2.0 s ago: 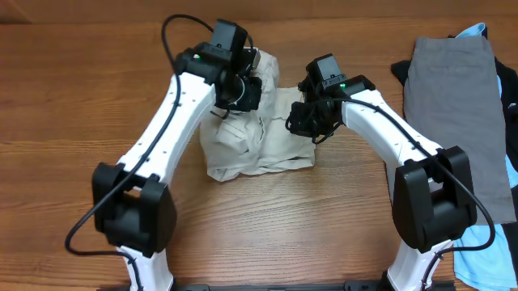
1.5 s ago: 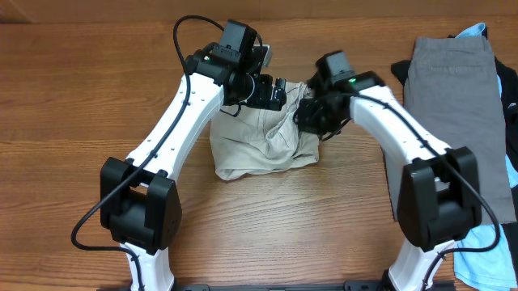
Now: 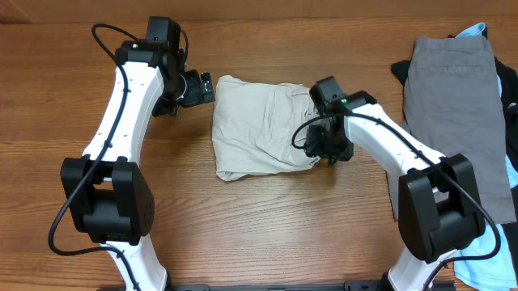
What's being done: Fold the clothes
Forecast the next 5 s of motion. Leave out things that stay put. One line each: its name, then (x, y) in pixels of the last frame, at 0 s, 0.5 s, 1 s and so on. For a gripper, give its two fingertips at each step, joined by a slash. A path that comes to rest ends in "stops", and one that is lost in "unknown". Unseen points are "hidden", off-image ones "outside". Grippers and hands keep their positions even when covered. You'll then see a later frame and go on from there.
beige shorts: (264, 128) (269, 128) (272, 129) (274, 129) (274, 129) (273, 129) (271, 127) (219, 123) (155, 118) (124, 110) (110, 105)
robot's left gripper: (174, 109)/(211, 99) (176, 107)/(213, 99) (178, 106)/(215, 99) (181, 105)/(218, 101) (268, 96)/(297, 118) (311, 131)/(328, 164) (307, 133)/(319, 166) (275, 109)/(276, 109) (175, 80)/(176, 79) (105, 74)/(133, 57) (89, 78)/(128, 64)
robot's right gripper: (311, 154)/(332, 156) (311, 104)/(335, 108) (313, 159)/(333, 161) (322, 129)/(341, 131) (378, 90)/(407, 103) (395, 93)/(425, 110) (394, 93)/(425, 110) (391, 95)/(421, 112) (383, 96)/(413, 112) (383, 100)/(413, 116) (382, 103)/(413, 119)

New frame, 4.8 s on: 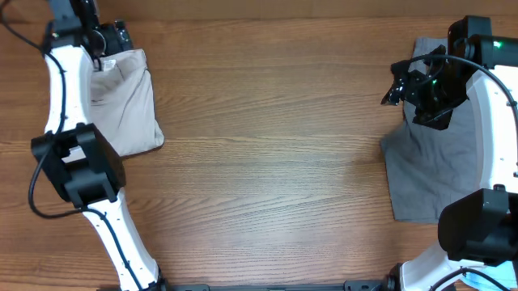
beige shorts: (110, 105) (110, 105) (110, 105) (110, 105) (106, 97) (101, 85) (100, 82) (100, 82) (100, 82) (100, 82) (93, 81)
robot's left gripper: (92, 47)/(127, 37) (116, 113)/(153, 99) (106, 143)/(142, 131) (86, 144)/(125, 133) (90, 150)/(127, 140) (81, 121)/(117, 112) (68, 109)/(106, 100) (89, 62)/(133, 57) (138, 55)/(178, 55) (161, 85)/(194, 86) (141, 98)/(175, 94)
robot's right gripper: (382, 104)/(413, 120) (382, 104)/(413, 120) (382, 105)/(413, 120) (383, 108)/(415, 123) (384, 106)/(417, 121) (386, 106)/(418, 120) (387, 99)/(419, 113) (403, 71)/(441, 86) (404, 77)/(442, 91) stops

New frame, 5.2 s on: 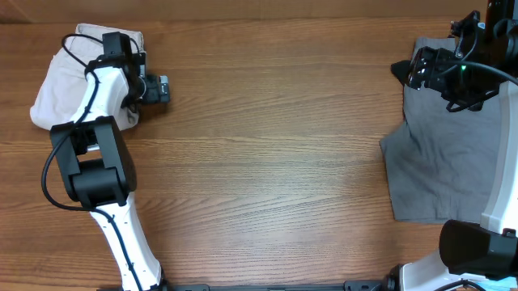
robot's left gripper: (133, 100)/(166, 95) (135, 76)/(168, 74) (135, 74)/(168, 72) (127, 75)/(160, 73) (134, 72)/(168, 71) (110, 30)/(155, 30) (113, 33)/(157, 33) stops
robot's right gripper: (403, 80)/(442, 94) (403, 80)/(442, 94) (403, 79)/(441, 94) (403, 79)/(441, 94) (407, 64)/(452, 79) (443, 55)/(496, 70) (456, 80)/(513, 90) (481, 118)/outside (395, 132)/(445, 125) (358, 166)/(399, 154) (361, 169)/(402, 160)

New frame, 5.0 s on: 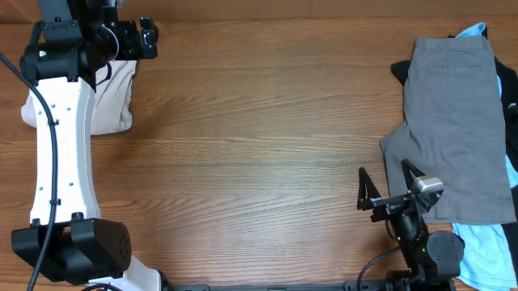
robot's left gripper: (113, 34)/(157, 33) (113, 34)/(157, 33) (113, 34)/(157, 33) (101, 32)/(152, 34) (55, 87)/(127, 92) (115, 123)/(166, 126) (134, 163)/(176, 163) (134, 171)/(174, 167) stops

